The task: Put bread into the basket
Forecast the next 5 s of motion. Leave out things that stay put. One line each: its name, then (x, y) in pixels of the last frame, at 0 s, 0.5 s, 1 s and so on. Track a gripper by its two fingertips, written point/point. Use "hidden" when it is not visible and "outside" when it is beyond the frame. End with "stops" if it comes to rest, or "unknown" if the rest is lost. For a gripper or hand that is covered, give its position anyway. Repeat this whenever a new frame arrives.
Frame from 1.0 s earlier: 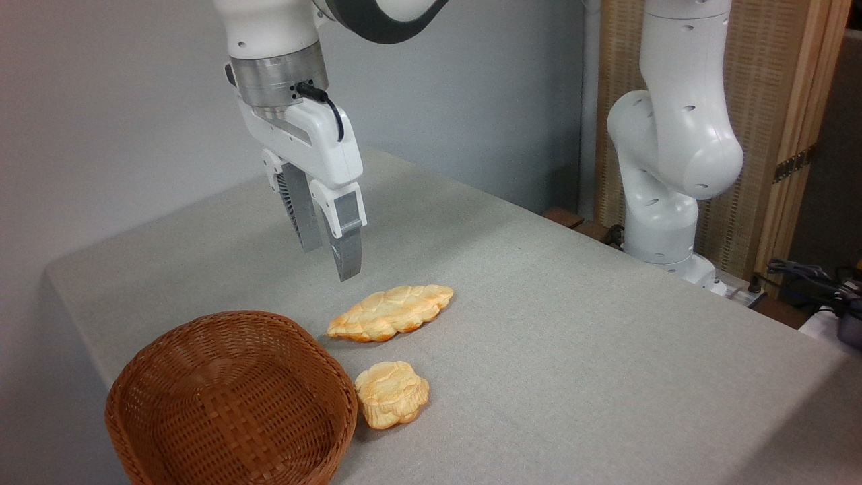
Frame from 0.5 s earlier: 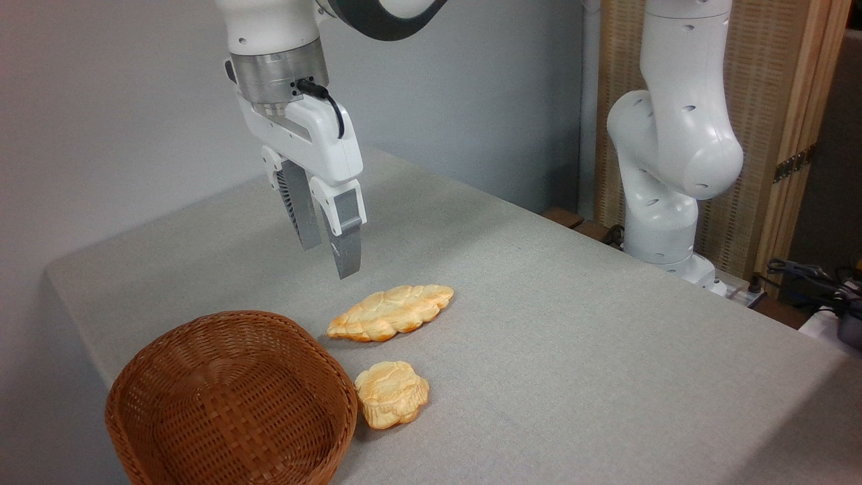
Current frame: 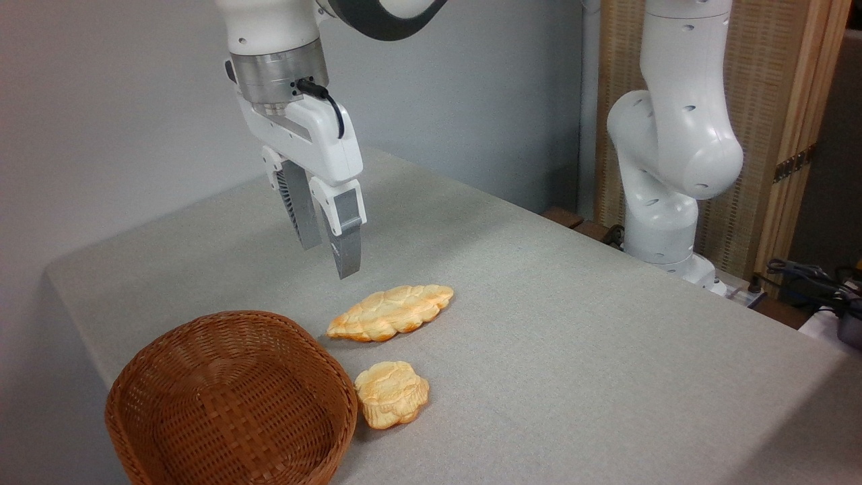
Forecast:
round bread roll: (392, 395) (392, 395) (392, 395) (392, 395) (392, 395) (394, 398) (397, 403) (404, 400) (400, 381) (334, 338) (268, 295)
robot gripper: (311, 245)/(349, 275) (311, 245)/(349, 275) (314, 248)/(349, 279) (342, 294)/(378, 329) (370, 341)/(406, 379) (381, 365)/(416, 403) (388, 384)/(421, 420) (398, 389)/(426, 420) (396, 369)/(415, 392) (332, 326)/(350, 350) (267, 283)/(285, 309)

